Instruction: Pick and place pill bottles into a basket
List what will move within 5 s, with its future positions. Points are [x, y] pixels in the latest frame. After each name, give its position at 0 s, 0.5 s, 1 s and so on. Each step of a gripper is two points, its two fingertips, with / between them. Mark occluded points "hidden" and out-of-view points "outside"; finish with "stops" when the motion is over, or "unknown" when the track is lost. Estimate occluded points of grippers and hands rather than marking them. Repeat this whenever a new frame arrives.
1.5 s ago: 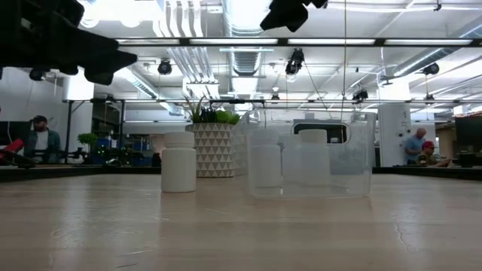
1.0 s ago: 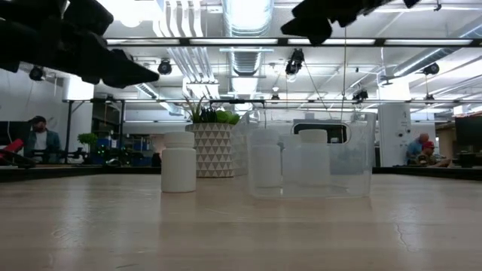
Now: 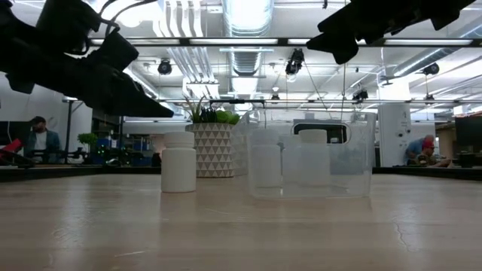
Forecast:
robot's left gripper: [173, 111]/[171, 111] [175, 127]/[171, 128] [177, 139]/[174, 141] [186, 141]/[183, 142] [188, 147]/[184, 148] [187, 149]/[184, 149] [185, 156]/[181, 157] [187, 167]/[184, 169] [190, 170]/[187, 171] [193, 162]/[190, 162] [188, 129]/[185, 127]

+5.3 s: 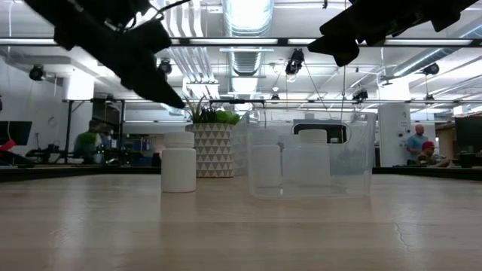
white pill bottle: hidden hidden hidden hidden hidden [180, 143] [208, 88] [238, 68] [268, 62] [275, 73] [277, 88]
robot's left gripper: [185, 104]/[180, 100] [192, 126]/[184, 123] [192, 146]/[184, 145] [188, 149]/[180, 148] [187, 150]/[179, 149] [183, 141]/[178, 139] [212, 83]/[207, 76] [235, 38]/[228, 25] [267, 49]/[260, 37] [279, 78]/[273, 71] [283, 83]/[275, 76]
robot's right gripper: [319, 33]/[308, 48] [321, 36]/[310, 51] [322, 38]/[311, 53] [323, 42]/[312, 56] [323, 42]/[312, 56] [323, 42]/[312, 56] [323, 43]/[312, 56] [321, 34]/[312, 45] [334, 34]/[325, 45] [348, 48]/[340, 58] [351, 50]/[342, 60]

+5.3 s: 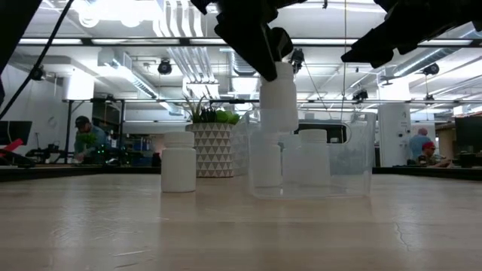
white pill bottle: [279, 97] [278, 119] [278, 140] [277, 154] [276, 155] stops
clear plastic basket: [310, 154] [308, 154] [307, 154] [304, 154] [301, 154] stops
robot's left gripper: [280, 89]/[272, 83] [275, 109]/[266, 104] [277, 125]/[267, 122] [281, 138]/[273, 137] [278, 143]/[264, 139] [284, 122]/[271, 115] [244, 101]/[231, 93] [221, 103]/[209, 97] [219, 72]/[209, 63] [198, 94]/[188, 87] [188, 126]/[176, 121]

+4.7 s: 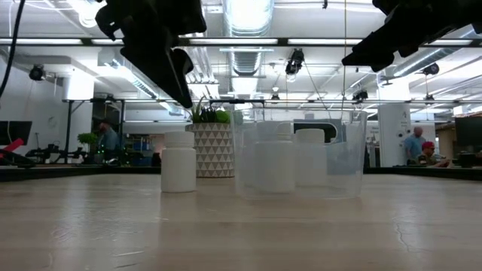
white pill bottle: [178, 162] [179, 147] [180, 133] [189, 117] [232, 94] [276, 72] [303, 63] [307, 75] [311, 92] [317, 111] [322, 132]
robot's left gripper: [191, 103]/[182, 97] [187, 139]/[175, 137] [193, 149]/[184, 148] [205, 89]/[197, 82] [254, 31]/[247, 20] [301, 44]/[295, 36] [310, 47]/[304, 40] [312, 65]/[307, 59] [320, 92]/[315, 87] [326, 97]/[321, 92] [328, 117]/[322, 113]
robot's right gripper: [352, 53]/[343, 63] [351, 53]/[342, 63] [351, 53]/[342, 63] [351, 54]/[342, 63] [351, 53]/[342, 62] [359, 45]/[349, 54] [390, 52]/[378, 58] [396, 62]/[396, 62] [396, 67]/[396, 67] [394, 70]/[394, 70] [394, 71]/[394, 71]

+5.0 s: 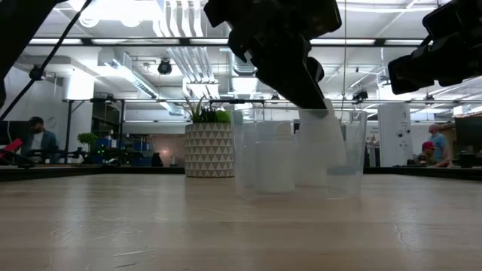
white pill bottle: [322, 132] [325, 129] [323, 132] [326, 147] [327, 156] stops
robot's left gripper: [328, 117]/[322, 113] [331, 115]/[326, 111] [329, 117]/[324, 114] [335, 138]/[331, 136] [332, 141]/[327, 139] [338, 134]/[332, 126] [349, 50]/[343, 37] outside [174, 20]/[174, 20] [133, 37]/[133, 37] [118, 52]/[118, 52]
robot's right gripper: [394, 71]/[394, 71] [394, 72]/[394, 72] [394, 72]/[394, 72] [394, 72]/[394, 72] [395, 74]/[395, 74] [395, 74]/[395, 74] [393, 63]/[393, 63] [396, 52]/[396, 52] [384, 61]/[384, 61] [381, 65]/[381, 65] [381, 68]/[381, 68]

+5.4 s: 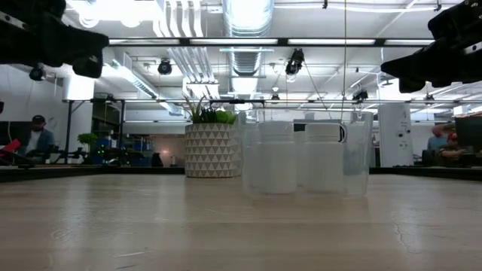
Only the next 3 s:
robot's left gripper: [108, 48]/[108, 48] [108, 54]/[108, 54] [104, 61]/[104, 61] [107, 63]/[107, 63] [113, 69]/[113, 69] stops

